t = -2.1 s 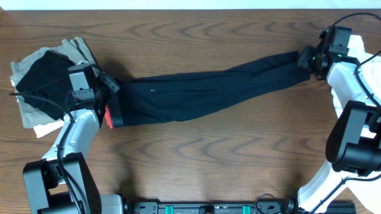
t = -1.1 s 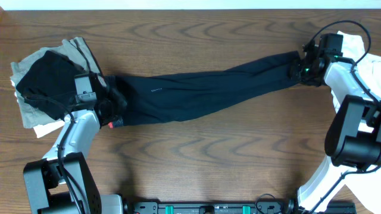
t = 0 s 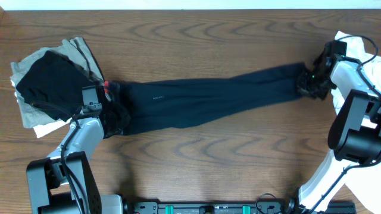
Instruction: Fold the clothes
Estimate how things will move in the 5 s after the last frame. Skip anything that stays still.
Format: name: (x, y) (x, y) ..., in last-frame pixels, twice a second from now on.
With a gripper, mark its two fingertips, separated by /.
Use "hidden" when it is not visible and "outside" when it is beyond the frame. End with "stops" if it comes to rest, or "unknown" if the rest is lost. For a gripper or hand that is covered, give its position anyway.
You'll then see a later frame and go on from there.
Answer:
dark leggings with red waistband: (199, 102) (202, 111) (204, 115) stops
robot's right gripper: (298, 95)/(302, 98) (305, 122)/(309, 124) (315, 99)/(326, 104) (310, 103)/(321, 108) (311, 102)/(320, 106) (312, 106)/(312, 106) (330, 97)/(330, 97) (332, 92)/(332, 92) (321, 97)/(338, 107) (311, 105)/(330, 115) (301, 112)/(319, 123)

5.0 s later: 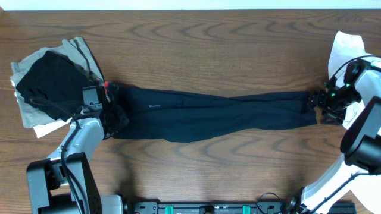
dark leggings with red waistband: (203, 115) (201, 115) (213, 113) (217, 114) stops
robot's left gripper: (117, 123)/(124, 119) (119, 123)/(125, 119) (123, 106)/(130, 102) (124, 112)/(131, 108) (124, 117)/(133, 112) (124, 119)/(133, 113) (124, 119)/(133, 113) (122, 120)/(136, 112) (134, 122)/(148, 112) (157, 123)/(164, 119) (154, 129)/(168, 121)
robot's right gripper: (302, 112)/(320, 122) (301, 115)/(302, 115) (329, 108)/(329, 108) (330, 92)/(330, 92) (263, 92)/(264, 92) (238, 109)/(242, 108) (233, 120)/(249, 117) (234, 115)/(246, 113) (235, 114)/(247, 112) (236, 120)/(248, 119) (236, 120)/(248, 119)

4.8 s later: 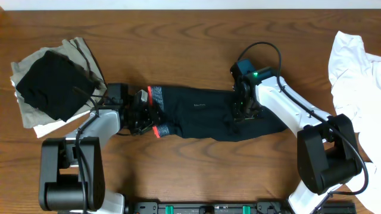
dark leggings with red waistband: (217, 114) (216, 115) (216, 114) (216, 112) (216, 111) (216, 111) (214, 113) (183, 117) (178, 117) (179, 116) (193, 117)
robot's left gripper: (156, 124)/(167, 119) (151, 146)/(165, 130) (156, 137)/(167, 118) (150, 125)/(159, 109) (147, 121)/(156, 106) (151, 113)/(152, 112) (147, 115)/(148, 114) (113, 104)/(114, 103) (102, 104)/(103, 103) (129, 83)/(131, 83) (179, 92)/(180, 93)
robot's right gripper: (236, 120)/(248, 119) (236, 120)/(248, 119) (236, 121)/(249, 120) (236, 122)/(249, 121) (237, 123)/(250, 122) (237, 123)/(250, 122) (240, 123)/(251, 122) (272, 93)/(289, 96) (296, 98)/(314, 103) stops

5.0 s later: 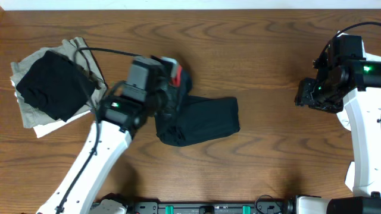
dark leggings with red waistband: (193, 117) (197, 117) (202, 118) (208, 119) (212, 121) (212, 122) (211, 123) (211, 122) (213, 116) (213, 112) (213, 121)
robot's left gripper: (179, 92)/(180, 93) (192, 94)/(194, 94) (209, 97)/(211, 97) (226, 104)/(229, 106) (228, 106)/(239, 111) (178, 97)/(190, 99) (178, 103)/(190, 104) stops
robot's right gripper: (296, 99)/(314, 104) (293, 100)/(312, 104) (288, 105)/(306, 110) (288, 104)/(306, 109) (283, 103)/(300, 108) (243, 112)/(260, 110) (229, 131)/(243, 131) (231, 132)/(231, 132) (223, 89)/(223, 89) (218, 85)/(218, 85) (231, 127)/(235, 126)

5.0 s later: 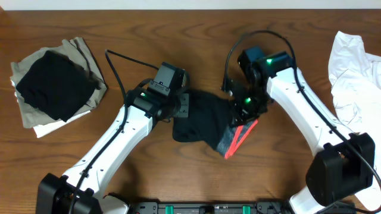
dark leggings with red waistband: (213, 121) (212, 121) (210, 121) (207, 119) (204, 116) (203, 116) (202, 115) (205, 113) (209, 110) (211, 111) (217, 115)
robot's left gripper: (178, 105)/(190, 106) (177, 104)/(192, 106) (177, 105)/(192, 107) (177, 110)/(191, 112) (177, 110)/(191, 112) (177, 110)/(191, 112) (176, 111)/(191, 113) (174, 115)/(189, 117) (174, 115)/(189, 117) (174, 116)/(189, 118) (176, 111)/(197, 114)
robot's right gripper: (231, 127)/(235, 126) (234, 132)/(240, 130) (236, 132)/(248, 136) (232, 128)/(243, 133) (232, 121)/(239, 124) (228, 115)/(237, 118) (225, 115)/(236, 119) (232, 123)/(232, 123) (234, 111)/(234, 111) (239, 115)/(239, 115) (245, 119)/(245, 119)

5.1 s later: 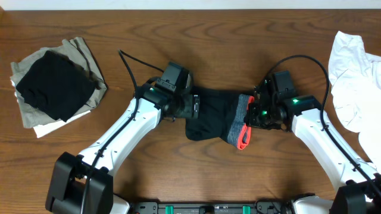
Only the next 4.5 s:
dark leggings with red waistband: (218, 116) (219, 119) (220, 122) (221, 125) (219, 125) (217, 124) (216, 124) stops
robot's left gripper: (177, 108)/(200, 109) (188, 122)/(201, 121) (186, 146)/(190, 145) (189, 154)/(203, 153) (179, 139)/(194, 138) (180, 101)/(197, 101) (178, 103)/(196, 104) stops
robot's right gripper: (246, 120)/(246, 120) (248, 120)/(248, 120) (247, 121)/(247, 121) (245, 115)/(250, 116) (257, 102)/(267, 105) (246, 111)/(259, 112) (241, 110)/(256, 111) (243, 100)/(253, 102) (244, 97)/(258, 99) (241, 99)/(257, 102)

